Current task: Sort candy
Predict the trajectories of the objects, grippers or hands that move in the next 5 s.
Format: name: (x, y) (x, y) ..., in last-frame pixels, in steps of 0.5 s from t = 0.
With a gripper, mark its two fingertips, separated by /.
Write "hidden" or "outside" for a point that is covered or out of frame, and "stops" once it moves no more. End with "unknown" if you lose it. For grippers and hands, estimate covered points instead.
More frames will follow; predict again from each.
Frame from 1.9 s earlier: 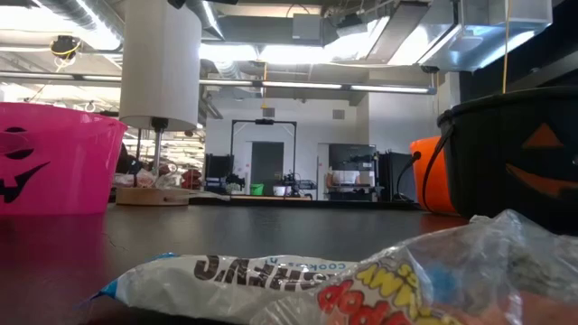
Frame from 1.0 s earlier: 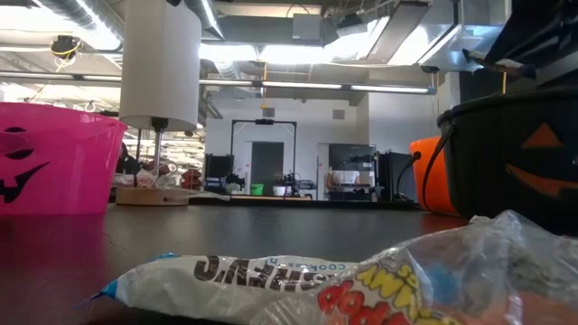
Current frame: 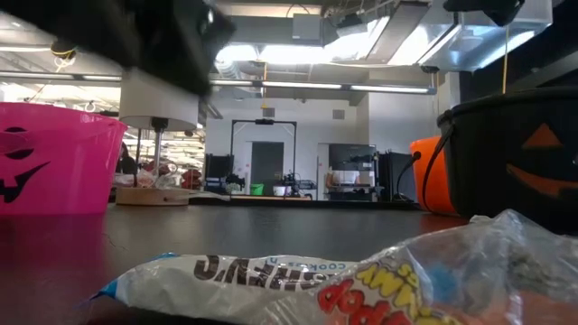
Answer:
white Hershey's candy bar: (280, 287) (280, 287) (283, 287) (297, 286) (338, 272) (346, 157) (350, 74) (354, 19) (348, 13) (341, 7) hidden
left gripper: (119, 65)/(205, 95) (95, 231)/(230, 217) (117, 199)/(281, 188) (136, 289)/(276, 249) (230, 278)/(288, 251) (288, 167)/(301, 157) (312, 90)/(320, 84) (328, 39)/(336, 33) (327, 37)/(334, 31) (325, 34)/(332, 29) (306, 33)/(312, 26)
right gripper: (444, 7)/(448, 3) (443, 7)/(446, 3) (441, 8)/(445, 3) (438, 10)/(441, 4) (437, 10)/(441, 5) (437, 10)/(441, 5) (404, 29)/(400, 8) (367, 47)/(358, 11) (351, 38)/(349, 15) (334, 29)/(340, 18) (382, 23)/(398, 23)

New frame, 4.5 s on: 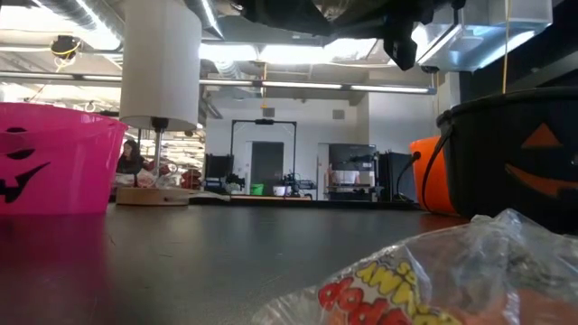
clear gummy candy bag: (450, 283) (450, 283) (450, 283) (450, 283) (450, 283) (450, 283) (452, 286) (455, 289) (399, 232) (303, 134) (226, 56)
left gripper: (325, 34)/(332, 29) (306, 33)/(312, 26) (288, 31)/(291, 23) (269, 29)/(271, 20) (363, 40)/(364, 69) (457, 51)/(458, 118) (499, 126)/(501, 177) (505, 242)/(512, 243) (441, 230)/(450, 213) (331, 131)/(340, 120) (233, 54)/(242, 46)
right gripper: (334, 29)/(340, 18) (382, 23)/(398, 23) (429, 17)/(456, 29) (477, 11)/(515, 34) (479, 27)/(505, 29) (482, 43)/(496, 25) (482, 53)/(488, 27) (479, 58)/(480, 33) (478, 60)/(477, 36) stops

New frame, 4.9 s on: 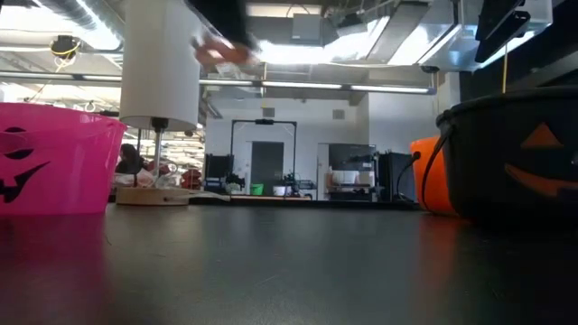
left gripper: (242, 52)/(251, 45) (198, 58)/(206, 51) (153, 64)/(161, 57) (108, 70)/(117, 63) outside outside outside (79, 30)/(85, 26) (86, 44)/(91, 38) (93, 59)/(98, 52) (97, 59)/(103, 53)
right gripper: (478, 60)/(477, 37) (472, 59)/(471, 38) (466, 58)/(464, 39) (460, 58)/(458, 41) outside outside outside (523, 16)/(528, 9) (515, 28)/(519, 15) (508, 34)/(512, 23) (506, 35)/(510, 29)

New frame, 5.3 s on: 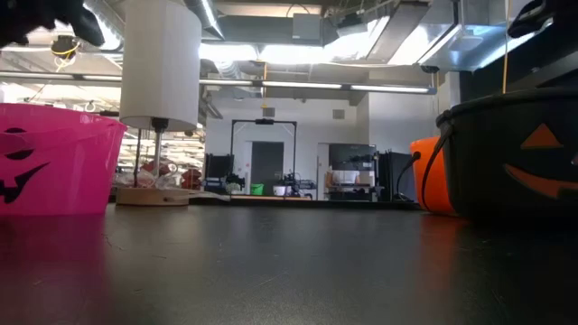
right gripper: (508, 33)/(511, 29) (493, 34)/(496, 30) (478, 34)/(481, 30) (470, 54)/(473, 50) (469, 67)/(471, 63) stops

